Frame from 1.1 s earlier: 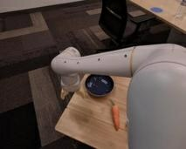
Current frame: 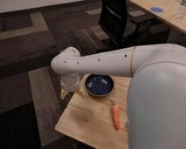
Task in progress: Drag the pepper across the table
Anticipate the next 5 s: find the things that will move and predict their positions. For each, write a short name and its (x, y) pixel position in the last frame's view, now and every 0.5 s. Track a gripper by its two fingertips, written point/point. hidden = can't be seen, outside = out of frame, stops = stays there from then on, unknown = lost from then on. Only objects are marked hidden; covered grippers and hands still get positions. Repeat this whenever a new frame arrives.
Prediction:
robot gripper: (63, 99)/(85, 98) (63, 99)/(85, 98) (63, 99)/(85, 98) (63, 99)/(85, 98) (63, 99)/(85, 98) (63, 99)/(85, 98) (63, 99)/(85, 98) (63, 99)/(85, 98) (65, 99)/(86, 98) (75, 99)/(96, 98) (82, 100)/(102, 99)

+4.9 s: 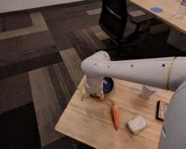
orange carrot: (116, 116) (116, 116) (116, 116) (116, 116) (116, 116) (116, 116) (116, 116) (116, 116) (116, 116) (113, 116) (73, 132)
robot gripper: (82, 100)/(102, 99) (82, 100)/(102, 99) (84, 101)/(103, 99) (92, 102)/(111, 98) (102, 103)/(120, 98) (104, 106)/(122, 102) (106, 108)/(124, 105) (106, 112)/(123, 111) (106, 117)/(122, 115) (99, 123)/(116, 116) (71, 122)/(84, 115)

